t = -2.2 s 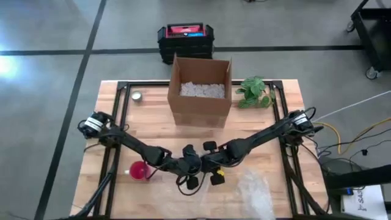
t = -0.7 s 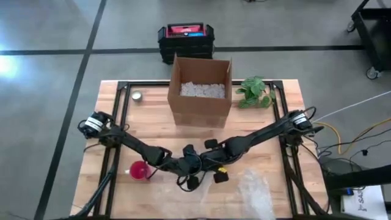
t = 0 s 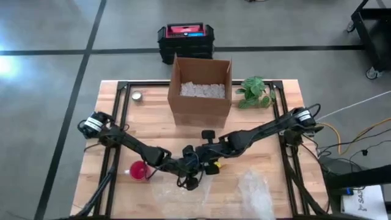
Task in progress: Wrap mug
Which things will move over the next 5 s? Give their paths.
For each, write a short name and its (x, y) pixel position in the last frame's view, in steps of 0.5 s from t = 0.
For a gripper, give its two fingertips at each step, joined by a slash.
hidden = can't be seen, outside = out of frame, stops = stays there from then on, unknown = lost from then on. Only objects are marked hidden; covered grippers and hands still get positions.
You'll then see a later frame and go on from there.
left gripper: (205, 164)/(205, 166) (205, 162)/(206, 167) (200, 155)/(202, 159) (198, 152)/(200, 155) (203, 156)/(204, 159) (207, 160)/(207, 162) (207, 161)/(207, 164) (204, 161)/(204, 164) stops
right gripper: (198, 157)/(199, 161) (200, 164)/(201, 167) (201, 164)/(202, 167) (202, 164)/(202, 167) (203, 164)/(203, 167) (203, 164)/(204, 167) (204, 162)/(204, 166) (205, 160)/(205, 164) (206, 161)/(206, 164) (205, 163)/(205, 166) (202, 165)/(203, 168)

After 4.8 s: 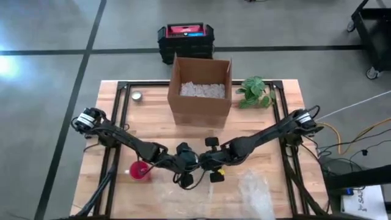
clear bubble wrap sheet: (183, 188) (183, 188) (183, 188) (183, 188) (183, 188) (184, 187) (184, 187) (184, 187) (188, 183) (199, 175) (206, 169)
left gripper: (202, 163)/(202, 165) (202, 163)/(202, 165) (202, 163)/(202, 165) (202, 163)/(202, 165) (199, 165)/(199, 168) (184, 176)/(181, 184) (170, 183)/(166, 194) (169, 190)/(168, 194) (182, 182)/(181, 185) (199, 165)/(199, 167) (210, 163)/(210, 165)
right gripper: (203, 164)/(204, 167) (203, 165)/(203, 168) (205, 166)/(206, 169) (205, 167)/(206, 170) (207, 166)/(208, 169) (227, 162)/(228, 165) (231, 162)/(232, 165) (231, 161)/(231, 165) (225, 158)/(226, 161) (217, 163)/(218, 165) (220, 159)/(221, 163)

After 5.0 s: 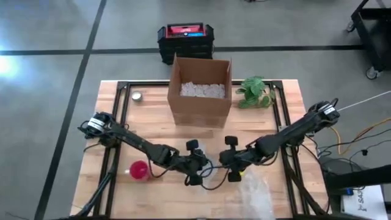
left gripper: (210, 163)/(210, 165) (204, 161)/(204, 166) (198, 159)/(198, 168) (202, 165)/(202, 171) (204, 164)/(205, 167) (204, 163)/(205, 166) (204, 163)/(205, 166) (205, 162)/(205, 165) (206, 161)/(207, 164) stops
right gripper: (220, 159)/(221, 163) (214, 162)/(215, 166) (209, 165)/(210, 168) (208, 166)/(209, 169) (209, 166)/(210, 169) (208, 166)/(208, 170) (205, 167)/(206, 171) (203, 168)/(204, 172) (204, 171)/(205, 175) (209, 180)/(210, 183) (207, 170)/(208, 173)

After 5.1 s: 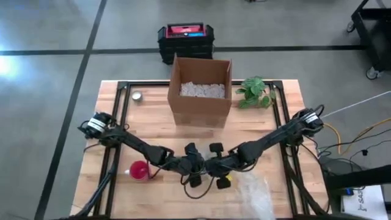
right gripper: (206, 167)/(207, 170) (205, 169)/(206, 172) (205, 169)/(206, 172) (205, 169)/(205, 172) (206, 166)/(207, 169) (208, 162)/(209, 166) (205, 164)/(206, 167) (205, 167)/(205, 170) (204, 166)/(205, 169) (211, 166)/(212, 170) (225, 173)/(228, 181)

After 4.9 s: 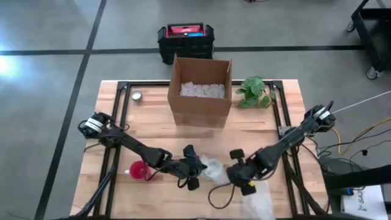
right gripper: (227, 174)/(231, 182) (216, 172)/(216, 175) (210, 171)/(211, 174) (207, 169)/(207, 172) (209, 167)/(209, 170) (207, 166)/(208, 169) (208, 167)/(209, 170) (208, 169)/(208, 172) (205, 169)/(206, 172) (207, 164)/(208, 167) (206, 165)/(207, 168)

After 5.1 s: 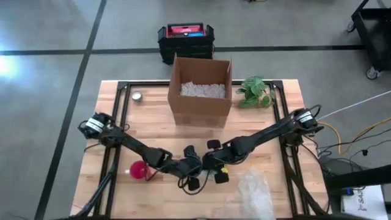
white mug: (211, 169) (211, 169) hidden hidden hidden (211, 168) (211, 168) (211, 165) (210, 150) (210, 136) (206, 97)
clear bubble wrap sheet: (211, 170) (211, 170) (211, 169) (211, 169) (211, 169) (211, 169) (210, 168) (210, 164) (210, 149) (210, 134) (206, 96)
left gripper: (206, 166)/(206, 168) (206, 166)/(206, 168) (206, 166)/(206, 168) (206, 166)/(206, 168) (206, 166)/(206, 168) (206, 166)/(206, 168) (206, 166)/(206, 168) (205, 165)/(205, 167) (198, 163)/(198, 165) (191, 160)/(191, 162) (192, 158)/(192, 160)
right gripper: (206, 166)/(206, 169) (209, 168)/(210, 171) (206, 171)/(206, 174) (204, 169)/(205, 173) (204, 167)/(205, 171) (204, 167)/(206, 172) (204, 168)/(210, 176) (205, 166)/(212, 176) (207, 150)/(213, 161) (210, 134)/(213, 147) (207, 98)/(208, 109)

